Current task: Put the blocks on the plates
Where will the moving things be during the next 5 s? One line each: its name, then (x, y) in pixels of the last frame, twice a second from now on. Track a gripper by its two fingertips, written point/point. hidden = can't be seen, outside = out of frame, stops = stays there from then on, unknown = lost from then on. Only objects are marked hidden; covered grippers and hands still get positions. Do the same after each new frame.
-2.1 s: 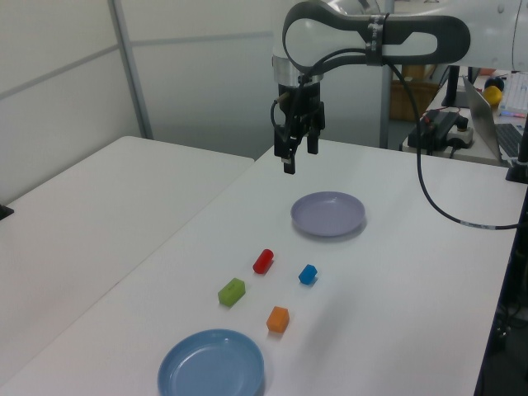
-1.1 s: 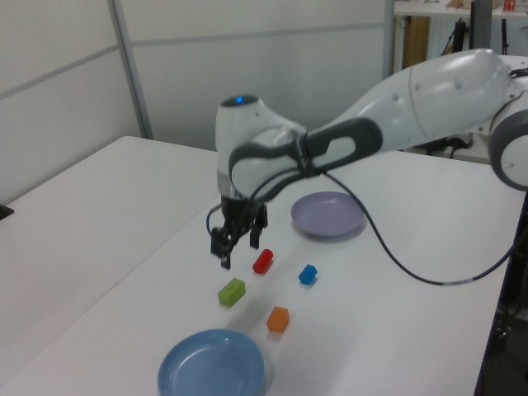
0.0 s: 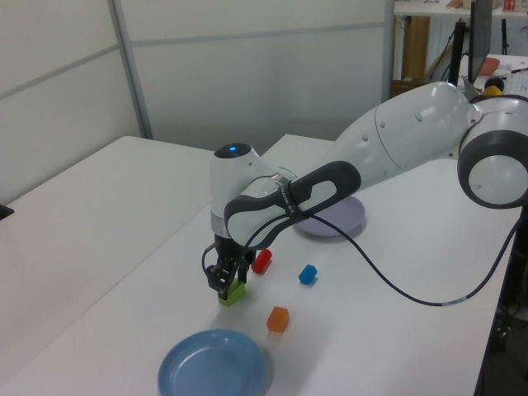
green rectangular block: (232, 292) (230, 291) (225, 299) (225, 343) (218, 353) stops
orange rectangular block: (278, 319) (278, 319) (278, 319) (278, 319) (278, 319) (278, 319) (278, 319) (278, 319) (275, 315) (269, 311) (235, 345)
gripper: (242, 283)/(224, 298) (240, 280)/(223, 294) (230, 282)/(213, 300) (229, 328)/(215, 352) (225, 308)/(204, 341) (268, 274)/(258, 303) (277, 288)/(266, 318) (287, 295)/(277, 326) (288, 307)/(282, 325) (280, 301)/(273, 319) (246, 335)/(237, 358)

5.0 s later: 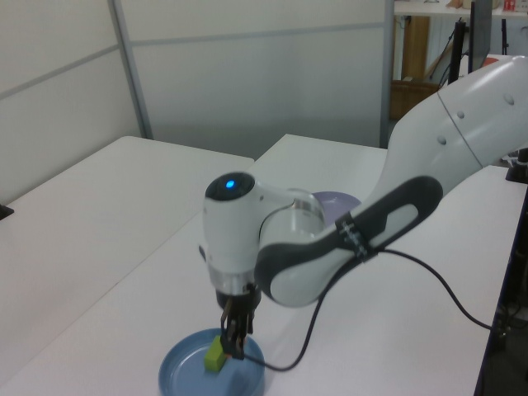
orange rectangular block: (235, 343) (227, 364) stops
red cylinder block: hidden hidden hidden (262, 262) (262, 262) (262, 262) (262, 261) (262, 256) (277, 215) (304, 207) (312, 211)
gripper: (246, 332)/(238, 354) (233, 348)/(222, 374) (229, 318)/(209, 354) (264, 248)/(249, 275) (273, 249)/(261, 273) (277, 245)/(264, 268) (276, 249)/(263, 271) (269, 252)/(259, 267) (285, 211)/(273, 224) (318, 203)/(307, 215) (323, 202)/(310, 214)

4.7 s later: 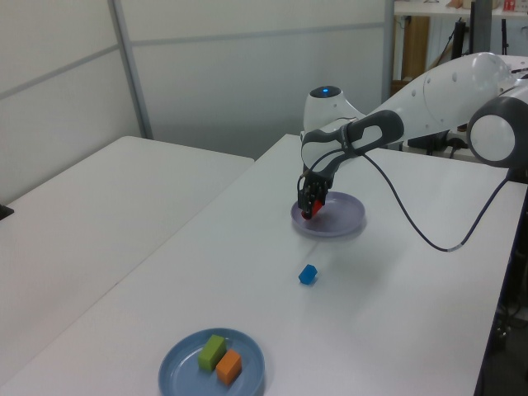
small blue block: (308, 275) (308, 275) (308, 275) (308, 275) (309, 273) (308, 265) (315, 239) (326, 216) (324, 219) stops
gripper: (321, 204)/(309, 216) (324, 199)/(308, 215) (319, 211)/(303, 229) (310, 242)/(293, 264) (322, 260)/(311, 277) (316, 269)/(309, 280) (318, 232)/(312, 241) (336, 214)/(329, 221) (336, 211)/(324, 222) (307, 211)/(288, 228) (299, 193)/(277, 214)

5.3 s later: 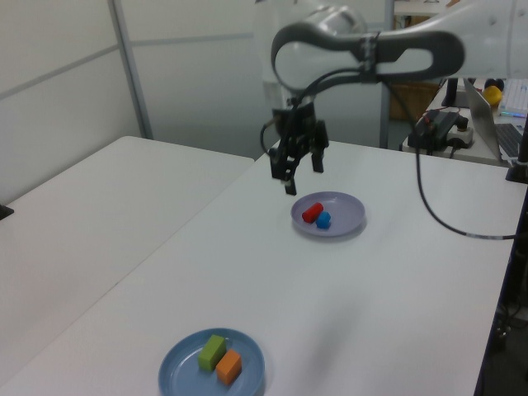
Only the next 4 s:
gripper: (318, 173)/(293, 194) (340, 155)/(314, 174) (331, 149)/(304, 168) (315, 152)/(291, 172) (311, 158)/(290, 179) (307, 160)/(286, 182) (298, 170)/(276, 190) (296, 168)/(274, 187) (294, 162)/(272, 181)

